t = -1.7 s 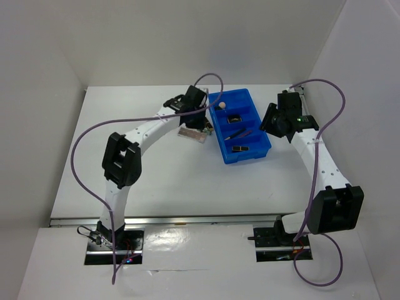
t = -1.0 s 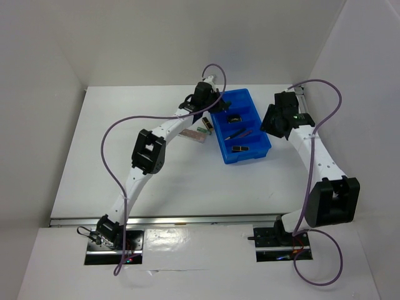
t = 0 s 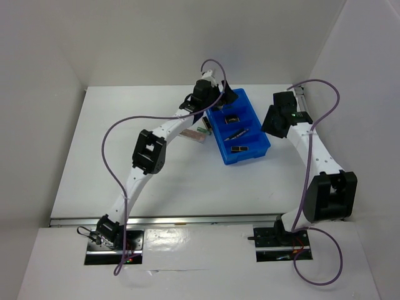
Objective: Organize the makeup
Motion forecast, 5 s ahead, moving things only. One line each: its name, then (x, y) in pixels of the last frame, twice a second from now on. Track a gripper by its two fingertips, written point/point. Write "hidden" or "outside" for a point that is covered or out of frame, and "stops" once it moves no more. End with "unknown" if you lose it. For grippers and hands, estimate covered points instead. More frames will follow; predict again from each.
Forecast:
robot's left gripper: (224, 98)/(237, 96) (211, 74)/(211, 74) (187, 121)/(196, 120) (190, 122)/(204, 127) (200, 109)/(210, 119) (202, 113)/(210, 124) (203, 115)/(211, 127) (203, 118)/(211, 130) (203, 118)/(211, 129) (205, 119)/(212, 129) (198, 109)/(207, 120)

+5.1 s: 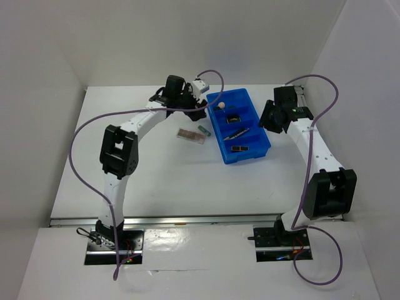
black and gold lipstick: hidden (226, 122) (248, 133) (254, 134) (250, 139) (250, 145) (249, 147) stops
robot's left gripper: (195, 105)/(205, 116) (218, 114)/(227, 125) (238, 131)/(251, 138) (239, 135)/(255, 137) (237, 141)/(254, 141) (238, 136)/(255, 137) (226, 125)/(231, 125) (197, 120)/(206, 117) (200, 130)/(209, 127) (202, 131)/(208, 128) (197, 124)/(201, 123)
robot's right gripper: (260, 125)/(268, 128) (262, 124)/(269, 127) (272, 123)/(280, 127) (280, 124)/(289, 129) (280, 124)/(289, 130) (279, 125)/(288, 130) (279, 126)/(288, 131) (277, 126)/(286, 131) stops

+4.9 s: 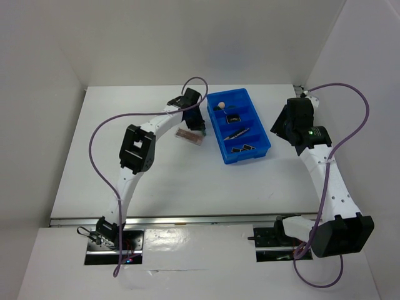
small green tube: (203, 129) (222, 115) (239, 126) (239, 141) hidden hidden hidden hidden hidden hidden hidden
robot's left gripper: (200, 129)/(204, 127) (215, 101)/(218, 101) (240, 126)/(242, 128) (239, 140)/(241, 141) (234, 143)/(242, 149) (204, 130)/(220, 130) (184, 140)/(200, 132) (180, 142)/(194, 131) (182, 142)/(195, 131) (183, 139)/(195, 130) (184, 135)/(194, 130)
robot's right gripper: (276, 127)/(285, 132) (276, 127)/(285, 132) (276, 127)/(285, 132) (277, 127)/(287, 132) (284, 128)/(293, 134) (285, 126)/(294, 132) stops

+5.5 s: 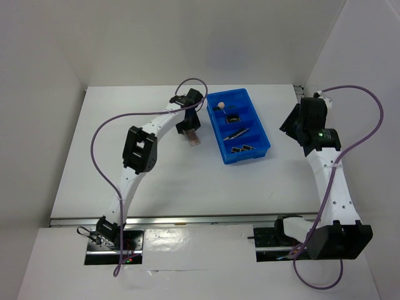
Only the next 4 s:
eyeshadow palette: (191, 134) (189, 131) (202, 110) (225, 101) (235, 104) (233, 111) (229, 118) stops
robot's left gripper: (183, 134)/(193, 131) (182, 128)/(194, 127) (199, 102)/(210, 105) (223, 88)/(232, 94) (233, 98)/(242, 105) (232, 97)/(240, 105) (226, 111)/(233, 120) (230, 101)/(240, 114) (220, 66)/(239, 77)
robot's right gripper: (285, 126)/(294, 131) (285, 126)/(294, 131) (286, 126)/(295, 131) (286, 126)/(296, 131) (288, 127)/(297, 132) (287, 131)/(296, 136) (287, 133)/(296, 138) (286, 133)/(296, 138) (279, 130)/(298, 140)

